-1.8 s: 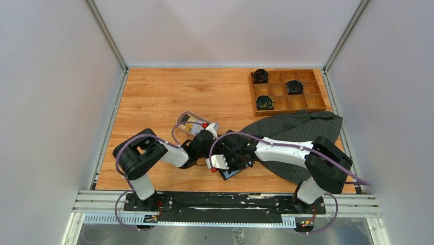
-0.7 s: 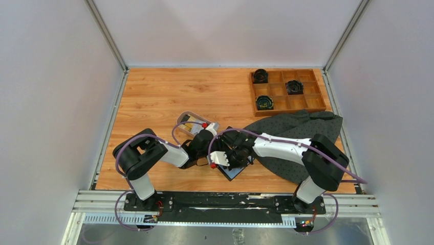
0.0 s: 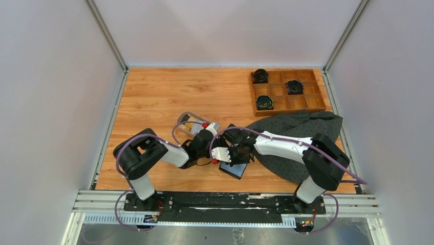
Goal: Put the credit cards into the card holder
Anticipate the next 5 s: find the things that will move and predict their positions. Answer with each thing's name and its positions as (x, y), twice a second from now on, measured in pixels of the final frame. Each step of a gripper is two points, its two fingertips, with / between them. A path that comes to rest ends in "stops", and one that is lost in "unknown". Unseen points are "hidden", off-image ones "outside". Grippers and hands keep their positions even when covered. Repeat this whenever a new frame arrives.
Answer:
black card holder with blue pocket: (237, 161) (237, 161) (237, 161) (236, 160) (233, 161) (230, 162) (227, 163) (226, 163) (227, 162) (229, 160) (230, 160)
robot's left gripper: (231, 154)/(235, 153) (231, 154)/(236, 153) (231, 154)/(236, 153) (231, 153)/(236, 153) (227, 156)/(233, 155) (222, 158)/(229, 157) (219, 160)/(227, 159) (218, 160)/(226, 160) (213, 160)/(222, 159) (208, 159)/(219, 161) (215, 162)/(219, 162)
robot's right gripper: (239, 161)/(239, 161) (238, 160)/(238, 159) (237, 160)/(237, 160) (238, 155)/(238, 155) (238, 154)/(238, 153) (239, 151)/(239, 147) (234, 146)/(236, 141) (233, 150)/(235, 147) (236, 148)/(236, 148) (242, 143)/(243, 142) (231, 155)/(231, 155)

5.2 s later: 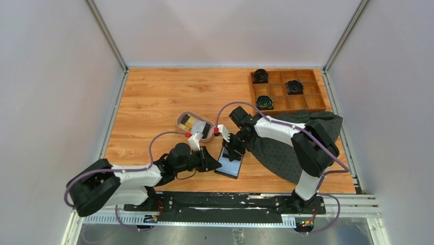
robot's left gripper: (220, 164)/(221, 164) (223, 167)/(223, 167) (221, 167)/(221, 167) (221, 166)/(221, 166) (219, 163)/(223, 162) (216, 172)/(223, 170) (219, 171)/(226, 167) (214, 160)/(220, 155) (206, 150)/(214, 150) (184, 126)/(203, 131) (186, 113)/(204, 121)
robot's right gripper: (230, 160)/(230, 160) (229, 161)/(229, 161) (230, 158)/(230, 158) (231, 152)/(231, 152) (234, 153)/(235, 150) (236, 155)/(237, 153) (237, 157)/(237, 155) (235, 162)/(236, 160) (234, 154)/(234, 152) (237, 142)/(237, 137) (238, 135)/(238, 130)

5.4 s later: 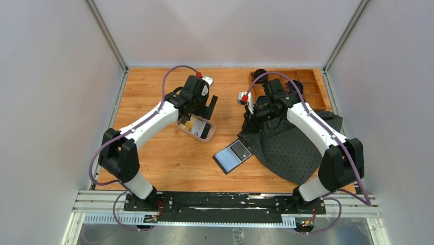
robot's left gripper: (191, 107)/(209, 113) (194, 114)/(208, 121) (192, 120)/(204, 126) (190, 122)/(206, 129) (192, 123)/(206, 129) (195, 124)/(206, 129) (196, 124)/(205, 128) (195, 125)/(203, 128) stops

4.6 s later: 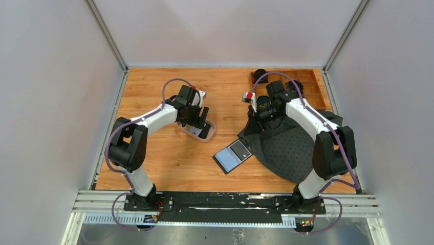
silver credit card: (197, 129) (197, 129) (197, 129) (197, 129) (200, 129) (203, 130) (204, 131) (206, 131) (207, 132) (209, 133) (211, 133)
robot's left gripper: (191, 122)/(204, 127) (192, 123)/(203, 127) (192, 124)/(202, 128) (194, 124)/(202, 127) (195, 126)/(202, 128) (199, 129)/(206, 131) (196, 125)/(205, 126) (199, 128)/(207, 128) (202, 128)/(208, 129) (207, 129)/(210, 128) (210, 132)/(213, 132)

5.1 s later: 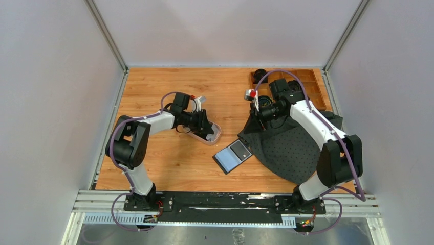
silver credit card: (211, 133) (209, 131) (206, 125) (216, 130) (227, 137) (232, 137) (235, 139) (237, 143) stops
robot's left gripper: (211, 133)/(214, 132) (208, 129)/(208, 129) (205, 121)/(205, 121) (214, 129)/(214, 129) (225, 138)/(225, 138) (230, 137)/(230, 137) (233, 138)/(233, 138) (235, 143)/(235, 144) (235, 144)/(235, 144) (230, 142)/(231, 143) (218, 149)/(227, 155)
robot's right gripper: (244, 132)/(244, 129) (244, 133)/(244, 130) (246, 133)/(246, 129) (250, 141)/(250, 130) (248, 144)/(246, 135) (243, 134)/(243, 130) (242, 133)/(242, 130) (241, 135)/(240, 133) (241, 137)/(240, 136) stops

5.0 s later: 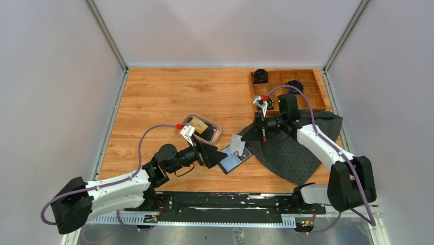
silver credit card: (237, 145) (239, 147) (240, 150) (241, 152) (241, 152) (240, 153) (240, 154) (238, 156) (236, 157) (233, 159) (231, 160)
robot's left gripper: (218, 147)/(227, 153) (224, 159)/(231, 162) (228, 160)/(230, 160) (226, 161)/(226, 162) (226, 162)/(226, 162) (226, 162)/(226, 162) (226, 162)/(226, 162) (226, 162)/(226, 162) (226, 162)/(226, 162) (226, 162)/(226, 162) (223, 159)/(226, 159)
robot's right gripper: (241, 138)/(241, 138) (242, 139)/(242, 139) (242, 143)/(242, 143) (243, 145)/(243, 145) (242, 145)/(242, 145) (242, 144)/(242, 144) (241, 147)/(241, 147) (238, 148)/(238, 148) (235, 151)/(235, 151) (233, 151)/(233, 151) (231, 152)/(231, 152)

